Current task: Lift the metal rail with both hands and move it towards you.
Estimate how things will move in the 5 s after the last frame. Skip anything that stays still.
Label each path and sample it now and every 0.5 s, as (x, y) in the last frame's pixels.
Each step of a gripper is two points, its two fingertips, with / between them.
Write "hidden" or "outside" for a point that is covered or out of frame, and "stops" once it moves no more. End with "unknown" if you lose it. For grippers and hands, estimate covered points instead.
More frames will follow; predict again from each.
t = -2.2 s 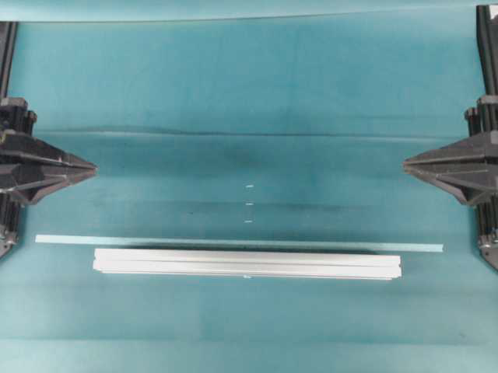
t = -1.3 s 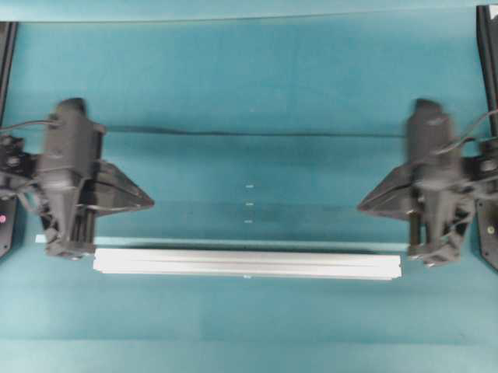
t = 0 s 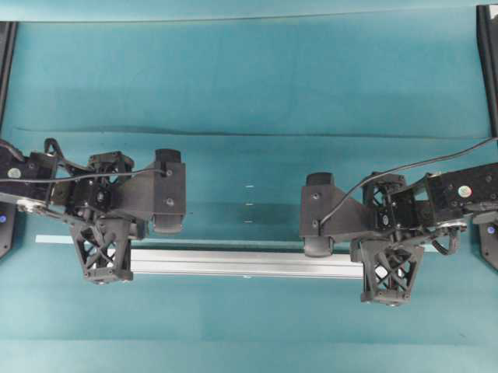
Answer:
silver metal rail: (247, 263) (247, 263) (247, 263) (247, 263) (247, 263) (247, 263) (247, 263) (247, 263) (248, 257) (252, 242) (256, 225)
robot's left gripper: (163, 234)/(163, 236) (160, 211)/(159, 267) (166, 225)/(167, 280) (162, 232)/(162, 284) (171, 238)/(171, 288) (173, 240)/(173, 289) (177, 257)/(176, 276) (177, 257)/(176, 276) (174, 250)/(174, 270) (167, 233)/(166, 257) (154, 210)/(154, 238)
robot's right gripper: (348, 261)/(348, 253) (348, 286)/(347, 232) (348, 289)/(349, 236) (346, 290)/(347, 240) (345, 291)/(347, 243) (345, 292)/(347, 244) (349, 281)/(350, 262) (348, 282)/(349, 262) (352, 276)/(353, 255) (374, 266)/(375, 241) (409, 253)/(412, 224)

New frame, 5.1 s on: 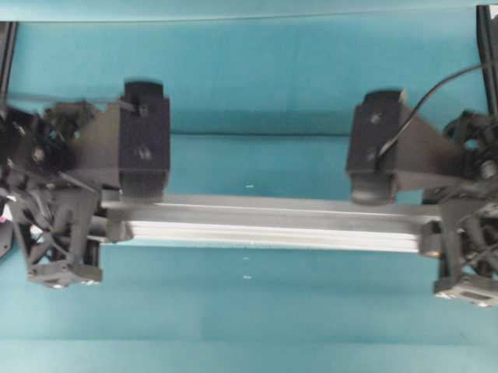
silver metal rail: (257, 222) (259, 216) (261, 214) (261, 207) (251, 211) (249, 220) (248, 225) stops
robot's left gripper: (152, 207)/(152, 235) (149, 200)/(149, 230) (148, 199)/(149, 228) (152, 187)/(154, 214) (168, 201)/(170, 223) (172, 209)/(173, 229) (174, 216)/(176, 235) (179, 220)/(180, 238) stops
robot's right gripper: (412, 252)/(415, 222) (411, 247)/(414, 215) (411, 246)/(414, 214) (409, 236)/(414, 206) (369, 232)/(372, 209) (355, 239)/(358, 218) (347, 243)/(350, 223) (345, 244)/(348, 225) (342, 245)/(345, 226) (340, 240)/(343, 221) (341, 239)/(344, 220)

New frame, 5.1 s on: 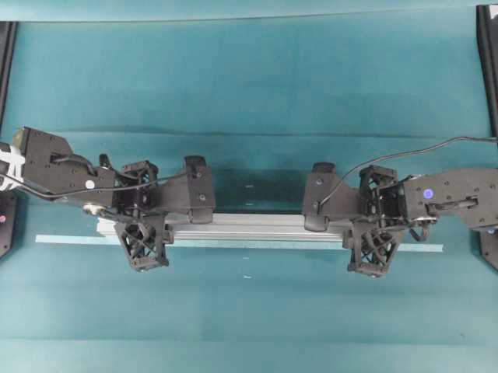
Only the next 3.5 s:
robot's left gripper: (183, 220)/(185, 237) (187, 219)/(187, 237) (187, 219)/(188, 237) (188, 204)/(189, 251) (192, 199)/(193, 248) (186, 178)/(180, 235) (179, 162)/(173, 225) (146, 139)/(140, 208)
robot's right gripper: (341, 239)/(344, 220) (341, 239)/(344, 220) (339, 244)/(345, 214) (336, 252)/(346, 207) (326, 247)/(336, 201) (330, 226)/(339, 175) (366, 216)/(371, 160) (385, 202)/(385, 141)

